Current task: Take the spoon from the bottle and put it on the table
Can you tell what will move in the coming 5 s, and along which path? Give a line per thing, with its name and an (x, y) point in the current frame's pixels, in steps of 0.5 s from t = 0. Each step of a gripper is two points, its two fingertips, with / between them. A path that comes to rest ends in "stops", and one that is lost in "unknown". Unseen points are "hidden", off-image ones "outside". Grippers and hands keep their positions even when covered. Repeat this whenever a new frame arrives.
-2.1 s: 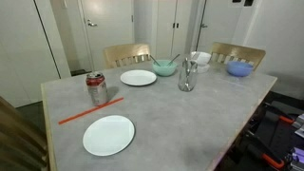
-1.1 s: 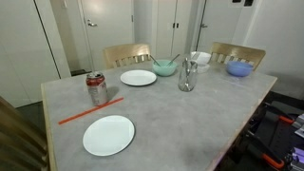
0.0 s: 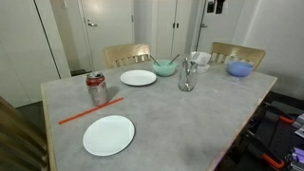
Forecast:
gripper: (218, 13)/(211, 12) (203, 28)/(198, 28) (200, 31)/(196, 32) (189, 38)/(191, 42) (181, 41)/(188, 44) (177, 48)/(184, 51) (178, 54)/(184, 57) (181, 58)/(187, 60) (182, 60)/(186, 61) stops

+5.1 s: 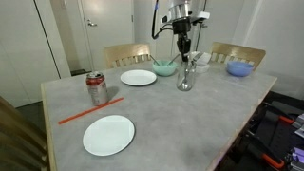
metal spoon: (186, 74) (186, 71) (184, 64) (184, 56) (183, 49) (181, 45) (171, 54) (160, 59) (150, 61) (143, 63) (143, 63)
gripper: (185, 61)/(186, 61) (185, 59)/(186, 59) (184, 51)/(185, 51) (188, 39)/(189, 39) (187, 30)/(189, 30) (181, 27)/(182, 27) (170, 37)/(172, 37) (157, 45)/(159, 45) (147, 46)/(148, 47) (140, 48)/(141, 49) (140, 49)/(142, 49)

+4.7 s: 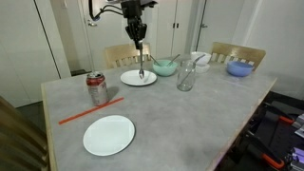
metal spoon: (141, 63) (144, 63) (141, 67) (139, 67) (133, 69) (134, 74) (133, 78) (130, 78) (127, 76) (123, 76) (128, 76)
gripper: (139, 49)/(140, 49) (141, 50)/(143, 50) (137, 55)/(139, 55) (134, 56)/(136, 56) (127, 55)/(129, 55) (129, 63)/(131, 62) (126, 67)/(128, 67) (121, 69)/(123, 69) (118, 67)/(120, 67) (113, 66)/(115, 65) (116, 68)/(118, 68)

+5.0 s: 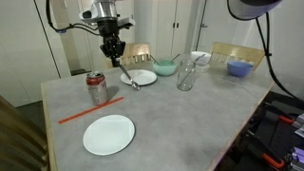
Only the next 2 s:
metal spoon: (128, 76) (129, 87) (128, 91) stops
gripper: (116, 68)/(118, 68) (114, 72)/(117, 72) (113, 75)/(114, 75) (108, 64)/(114, 64) (110, 46)/(117, 47)

